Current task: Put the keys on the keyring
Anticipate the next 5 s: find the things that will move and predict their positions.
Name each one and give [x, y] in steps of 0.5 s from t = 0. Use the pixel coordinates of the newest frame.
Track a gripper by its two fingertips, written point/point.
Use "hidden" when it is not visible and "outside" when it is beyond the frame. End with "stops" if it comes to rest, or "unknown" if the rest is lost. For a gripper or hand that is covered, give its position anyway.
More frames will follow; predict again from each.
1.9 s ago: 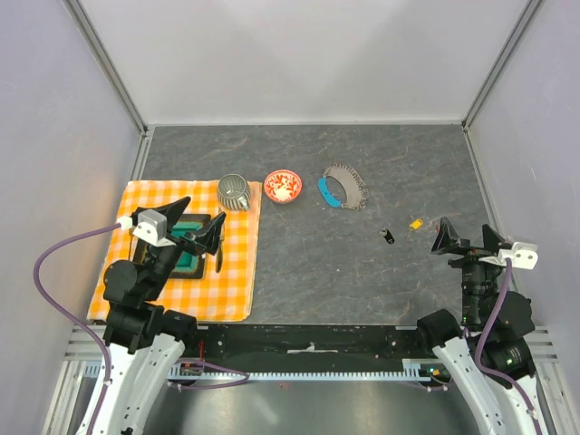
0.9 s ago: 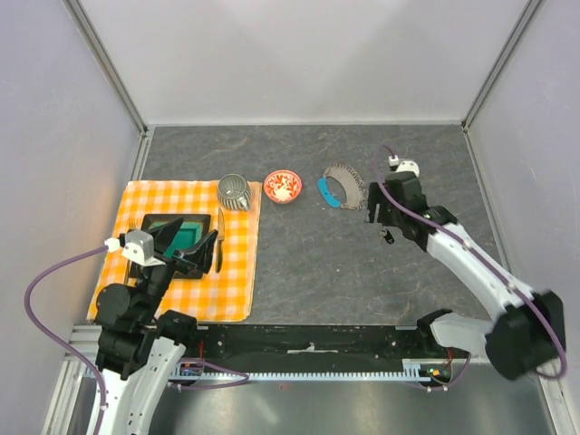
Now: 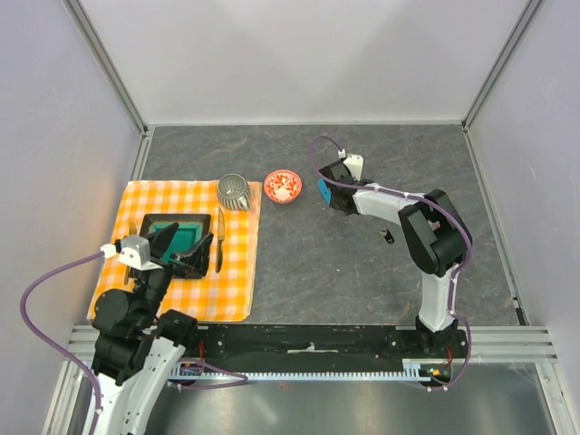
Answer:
metal keyring holder with blue handle: [343, 187] [339, 188] [320, 233] [294, 268] [283, 281] [283, 278] [287, 274] [292, 271] [295, 268] stops
robot's left gripper: [179, 222]/[210, 231] [179, 222]/[210, 231] [182, 221]/[213, 229] [187, 221]/[217, 228] [203, 221]/[231, 230] [212, 223]/[239, 233] [225, 224]/[249, 235] [233, 210]/[256, 220] [234, 211]/[257, 220] [237, 213]/[259, 222] [239, 213]/[260, 222]
robot's right gripper: [342, 201]/[349, 202] [346, 206]/[346, 206] [334, 247]/[334, 247] [304, 298]/[304, 298] [324, 278]/[332, 274] [317, 285]/[326, 279] [331, 260]/[340, 256] [330, 255]/[337, 251] [329, 258]/[332, 256] stops

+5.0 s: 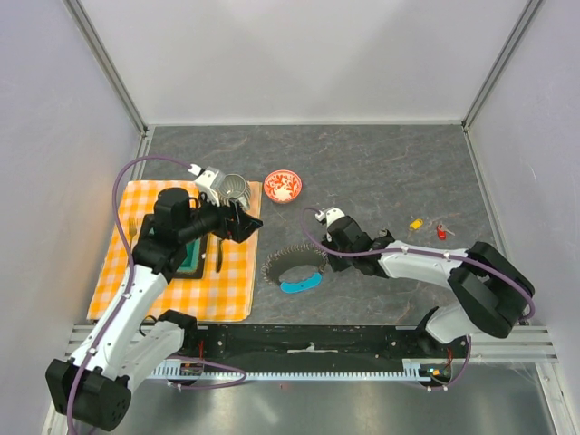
metal keyring holder with blue handle: [295, 268] [301, 260] [318, 253] [307, 254] [306, 263] [310, 262] [315, 266] [311, 262] [300, 256] [301, 261] [300, 265]
robot's left gripper: [240, 213]/[261, 221] [278, 237]/[294, 246] [292, 230]/[300, 243] [310, 237]/[311, 244] [311, 245]/[311, 249] [310, 245]/[309, 251] [310, 246]/[310, 249] [306, 244]/[306, 244] [296, 239]/[296, 239] [295, 244]/[295, 244] [295, 248]/[295, 248]
robot's right gripper: [331, 259]/[331, 259] [326, 248]/[326, 248] [317, 234]/[317, 234] [314, 235]/[314, 235] [312, 240]/[312, 240] [312, 239]/[312, 239] [312, 239]/[312, 239] [311, 239]/[311, 239] [314, 239]/[316, 233] [305, 235]/[307, 230] [302, 243]/[303, 238]

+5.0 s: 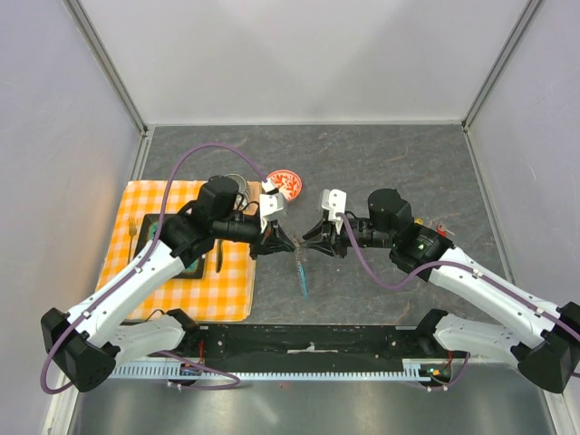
metal keyring holder with blue handle: [300, 266] [295, 263] [294, 268] [294, 274] [295, 279] [294, 281] [295, 279] [298, 269] [297, 263] [300, 257] [303, 246]
robot's left gripper: [295, 248]/[295, 248] [294, 251]/[294, 251] [294, 255]/[294, 255] [293, 260]/[293, 260] [293, 262]/[293, 262] [291, 265]/[291, 265] [289, 246]/[290, 260] [287, 239]/[292, 260] [295, 242]/[298, 258] [298, 251]/[298, 251] [292, 258]/[292, 267]
robot's right gripper: [302, 243]/[303, 238] [300, 245]/[300, 242] [298, 249]/[298, 248] [297, 254]/[297, 254] [297, 257]/[297, 257] [295, 261]/[295, 261] [296, 260]/[296, 260] [300, 246]/[300, 246] [301, 241]/[301, 241] [301, 239]/[301, 239] [304, 229]/[304, 229]

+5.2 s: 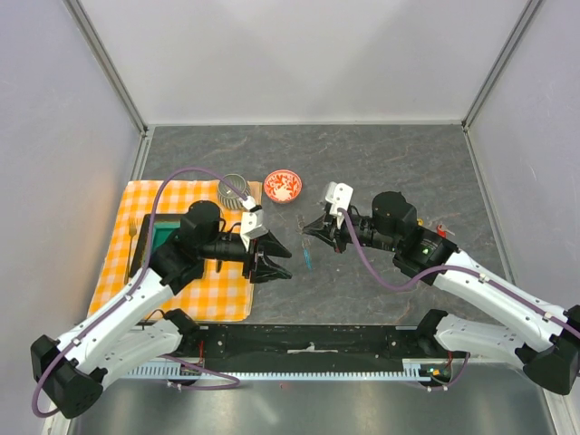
metal keyring holder with blue handle: [304, 241] [299, 281] [303, 274] [302, 259] [301, 256] [301, 268] [301, 277] [301, 279] stops
robot's left gripper: [291, 256]/[292, 274] [292, 231]/[296, 247] [304, 243]/[304, 243] [302, 246]/[302, 246] [298, 245]/[298, 245] [298, 249]/[298, 249] [298, 252]/[298, 252] [298, 254]/[298, 254] [298, 257]/[298, 257] [288, 253]/[290, 260] [290, 251]/[293, 256]
robot's right gripper: [304, 228]/[304, 228] [305, 235]/[305, 235] [304, 239]/[304, 239] [305, 238]/[305, 237] [303, 252]/[305, 245] [300, 254]/[301, 247] [302, 259]/[304, 254] [300, 256]/[301, 253] [299, 256]/[299, 256] stops

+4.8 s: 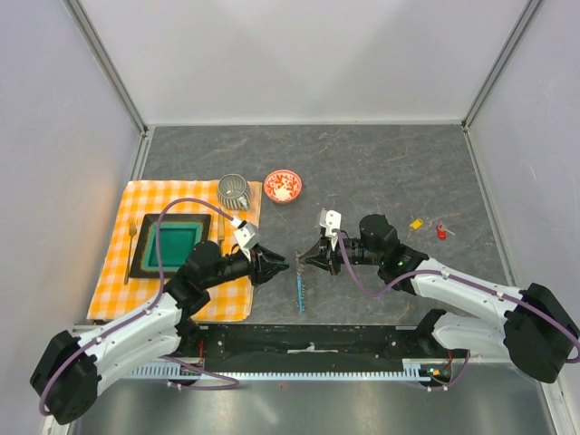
metal keyring holder with blue handle: [300, 282] [299, 282] [299, 282] [298, 283] [300, 270] [296, 268] [297, 271] [280, 273] stops
robot's left gripper: [285, 258]/[288, 264] [293, 250]/[296, 255] [300, 258]/[302, 264] [302, 262]/[302, 262] [300, 255]/[300, 255] [293, 256]/[293, 256] [302, 264]/[302, 264] [299, 273]/[299, 273] stops
robot's right gripper: [300, 259]/[300, 259] [301, 257]/[301, 257] [301, 259]/[301, 259] [302, 261]/[302, 261] [304, 261]/[305, 254] [312, 256]/[324, 238] [340, 243]/[358, 236] [379, 232]/[393, 232] [384, 227]/[389, 227] stops

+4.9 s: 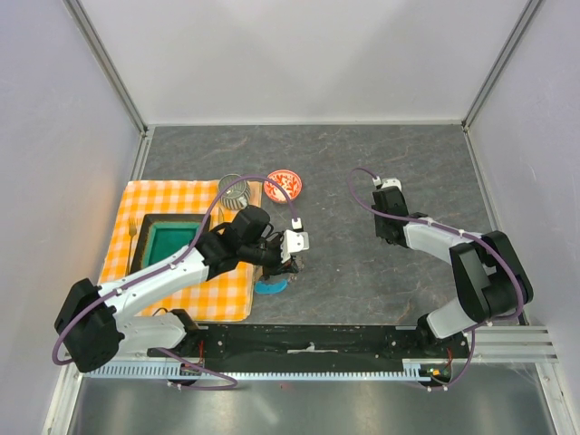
key with black tag: hidden hidden [327, 241] [322, 250] [318, 259] [313, 269] stops
robot's right gripper: [387, 228]/[387, 228] [371, 223]/[371, 223] [332, 239]/[332, 239] [318, 258]/[318, 258] [313, 272]/[313, 272] stops

